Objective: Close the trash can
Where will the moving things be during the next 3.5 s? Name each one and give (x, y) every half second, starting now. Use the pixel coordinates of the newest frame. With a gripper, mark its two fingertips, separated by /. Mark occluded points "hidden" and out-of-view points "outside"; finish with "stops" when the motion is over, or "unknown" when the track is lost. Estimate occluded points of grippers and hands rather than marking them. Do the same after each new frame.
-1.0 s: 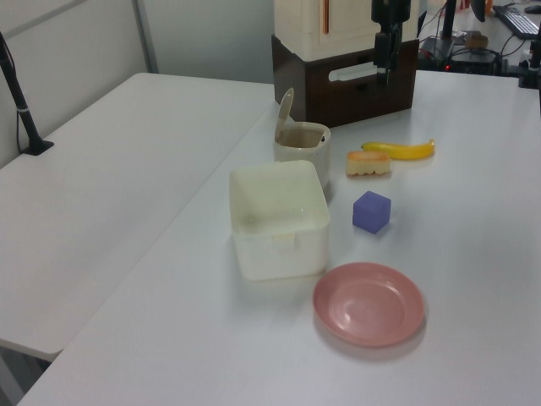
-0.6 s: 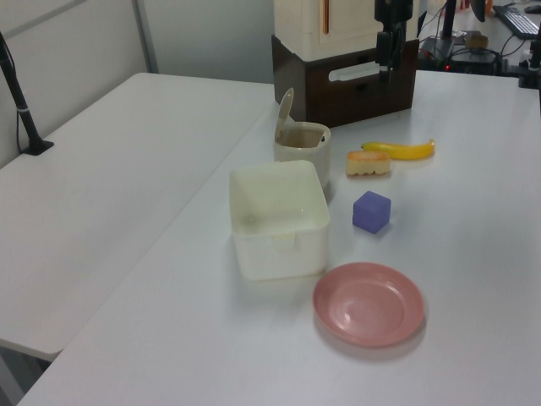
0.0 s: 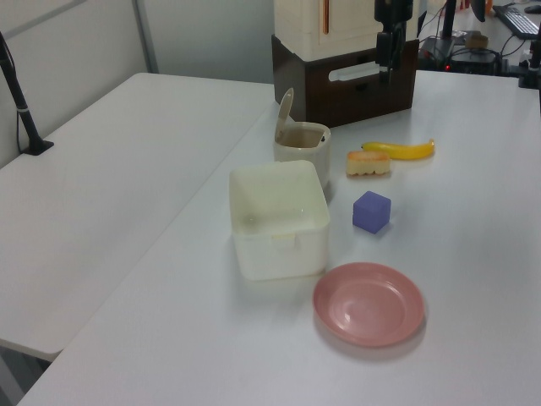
gripper: (395, 69)/(384, 82) (385, 74)/(380, 80) (349, 77)/(349, 77) (292, 66)/(292, 67) (280, 87)/(280, 87) (306, 114)/(306, 114) (316, 136)/(315, 136) (316, 127)/(315, 128)

